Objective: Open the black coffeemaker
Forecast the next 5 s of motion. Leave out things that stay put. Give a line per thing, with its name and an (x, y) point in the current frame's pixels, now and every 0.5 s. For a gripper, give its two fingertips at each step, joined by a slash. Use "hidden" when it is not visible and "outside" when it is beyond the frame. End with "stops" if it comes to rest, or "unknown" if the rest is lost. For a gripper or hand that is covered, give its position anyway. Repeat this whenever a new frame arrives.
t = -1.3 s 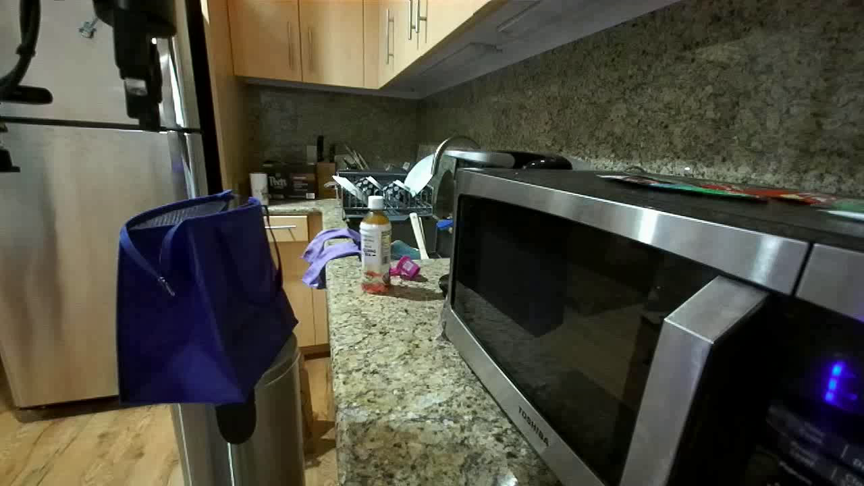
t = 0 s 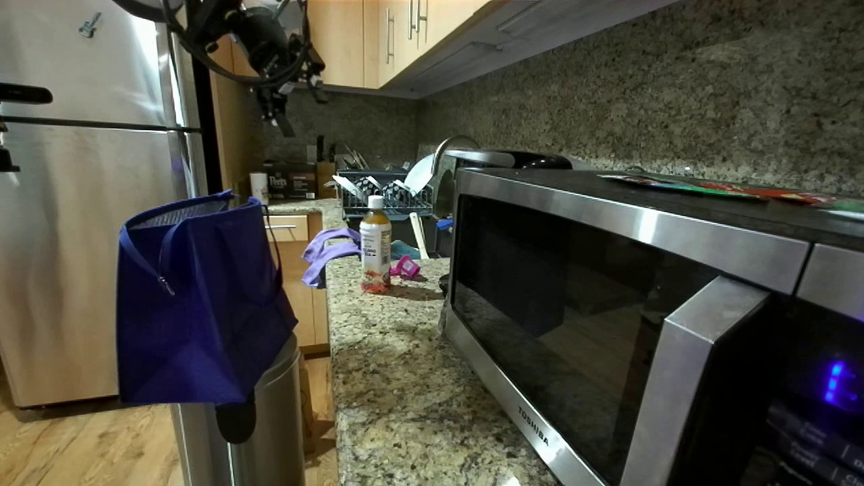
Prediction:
gripper: (324, 103)/(294, 135) (334, 98)/(305, 131) (382, 112)/(351, 144) (413, 104)/(384, 141) (439, 103)/(410, 140) (459, 126)/(429, 162) (462, 113)/(435, 149) (464, 116)/(437, 152) (469, 123)/(442, 159) (482, 109)/(457, 148) (488, 85)/(467, 127)

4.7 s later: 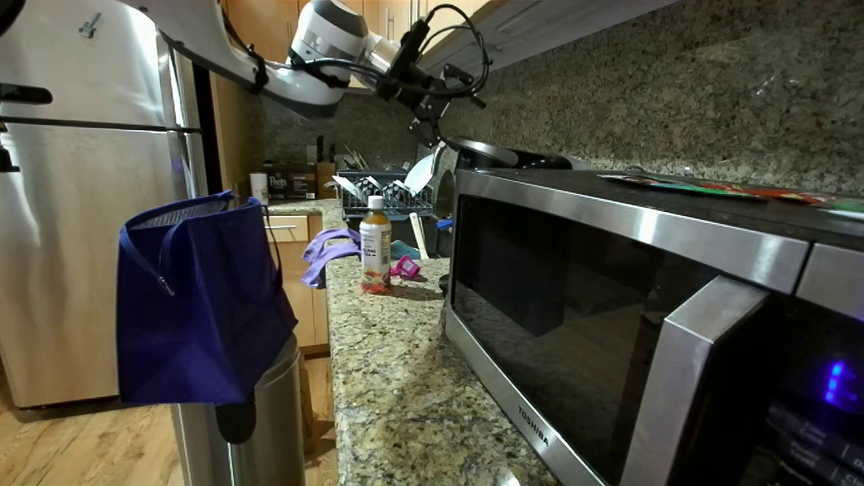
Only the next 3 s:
gripper: (485, 107)/(461, 147) (489, 69)/(469, 113) (490, 57)/(471, 102) (450, 65)/(424, 102) (393, 41)/(353, 69) (357, 29)/(304, 41) (354, 27)/(300, 38)

